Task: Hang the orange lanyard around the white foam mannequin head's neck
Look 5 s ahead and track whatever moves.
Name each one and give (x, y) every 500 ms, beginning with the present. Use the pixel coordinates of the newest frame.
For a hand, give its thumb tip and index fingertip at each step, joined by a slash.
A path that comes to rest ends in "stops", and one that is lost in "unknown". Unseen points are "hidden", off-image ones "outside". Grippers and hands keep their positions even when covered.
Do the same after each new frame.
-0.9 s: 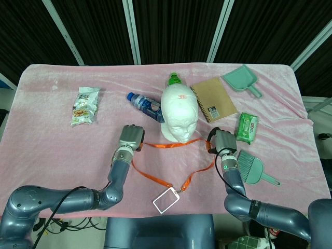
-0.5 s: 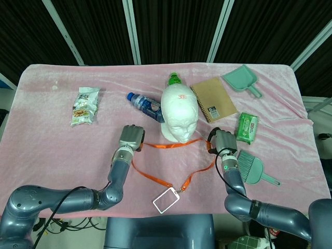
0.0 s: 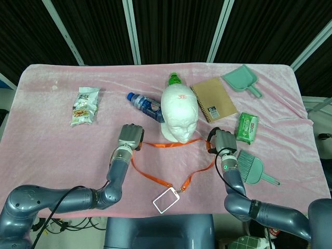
orange lanyard with badge holder: (173, 170) (174, 171) (176, 173) (181, 165) (189, 147) (189, 119) (185, 109) (183, 105) (183, 107) (184, 122) (183, 123)
left robot hand: (141, 143)/(143, 141) (145, 146)/(146, 144) (147, 150)/(148, 149) (151, 144)/(152, 142) (154, 127)/(155, 124) (149, 112)/(150, 109) (142, 96)/(142, 93) (140, 89)/(139, 86) (141, 90)/(140, 84) (151, 106)/(146, 80) (147, 100)/(143, 73)
right robot hand: (208, 143)/(208, 140) (211, 144)/(211, 141) (217, 146)/(217, 144) (224, 137)/(223, 134) (225, 117)/(225, 115) (227, 99)/(227, 96) (224, 84)/(224, 82) (222, 79)/(221, 77) (218, 81)/(219, 75) (215, 92)/(220, 68) (226, 90)/(232, 65)

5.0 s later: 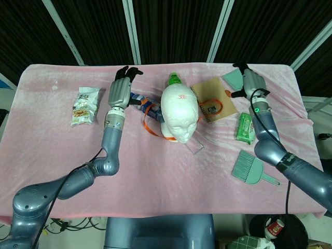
orange lanyard with badge holder: (183, 123) (183, 123) (183, 123) (183, 123) (183, 123) (183, 123) (183, 124) (182, 126) (182, 131) (182, 141) (182, 147)
left robot hand: (147, 100)/(143, 73) (127, 114)/(129, 86) (71, 151)/(69, 123) (40, 180)/(32, 152) (39, 183)/(31, 156) (38, 182)/(29, 155) (38, 181)/(29, 155) (37, 181)/(27, 154) stops
right robot hand: (226, 90)/(232, 65) (270, 101)/(276, 78) (280, 136)/(279, 116) (244, 161)/(237, 146) (212, 164)/(205, 150) (200, 162)/(194, 148) (200, 164)/(195, 153) (197, 168)/(192, 159) (196, 176)/(189, 167) (197, 184)/(191, 175) (209, 180)/(204, 162)

